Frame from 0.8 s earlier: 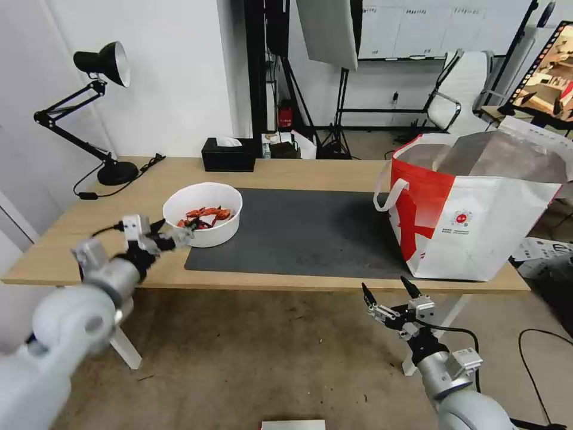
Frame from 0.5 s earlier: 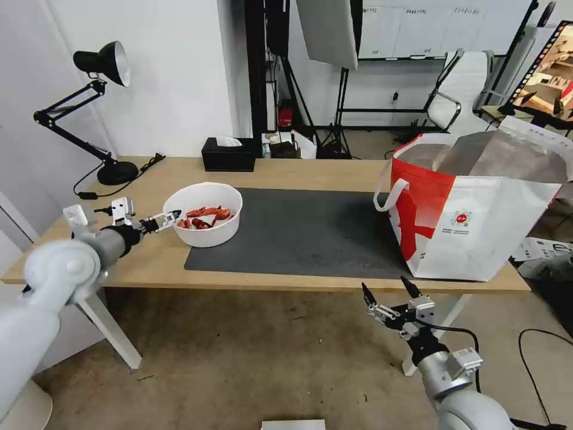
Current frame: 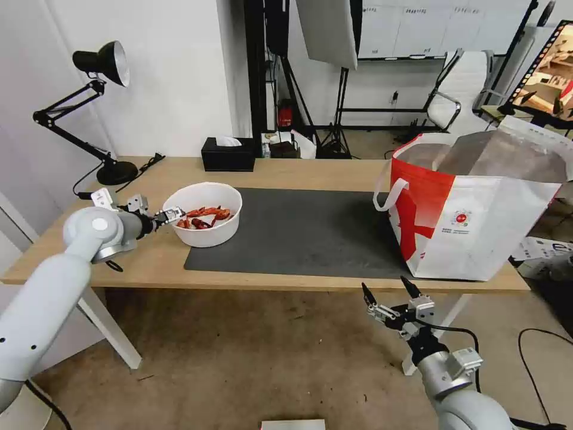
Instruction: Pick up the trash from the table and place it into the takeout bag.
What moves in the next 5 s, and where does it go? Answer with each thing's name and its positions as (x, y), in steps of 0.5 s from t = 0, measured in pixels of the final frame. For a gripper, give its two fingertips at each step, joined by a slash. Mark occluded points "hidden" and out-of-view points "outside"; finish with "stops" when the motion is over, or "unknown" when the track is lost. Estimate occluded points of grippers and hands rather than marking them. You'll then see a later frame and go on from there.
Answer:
white bowl of crayfish shells: (203, 214) (203, 214) (204, 214) (205, 208) (209, 182) (271, 148) (357, 116) (397, 109) (425, 107) (446, 106) (451, 118)
robot's left gripper: (156, 227)/(184, 212) (165, 220)/(180, 213) (174, 214)/(174, 214) (171, 203)/(171, 203) (172, 172)/(172, 172) (202, 152)/(202, 152) (317, 92)/(317, 92) (361, 93)/(362, 93) (388, 77)/(388, 77) (398, 85)/(399, 85) (404, 92)/(404, 93)

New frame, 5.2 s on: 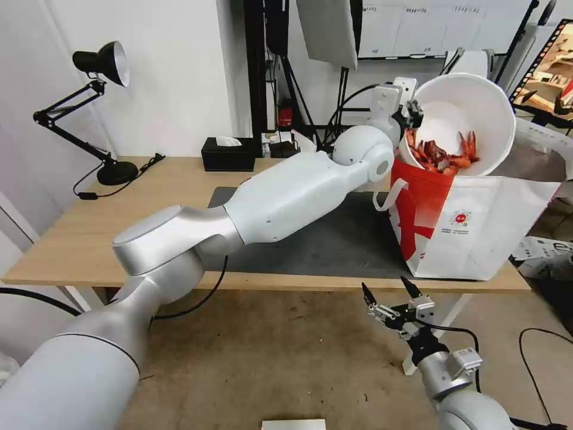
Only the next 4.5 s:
white bowl of crayfish shells: (457, 126) (466, 158) (462, 177) hidden hidden hidden hidden hidden hidden hidden
robot's left gripper: (415, 101)/(416, 101) (422, 132)/(422, 132) (423, 149)/(423, 149) (421, 149)/(437, 154) (396, 127)/(439, 137) (323, 117)/(368, 121) (211, 176)/(251, 181) (159, 251)/(205, 252) (168, 288)/(215, 288) (176, 296)/(223, 297)

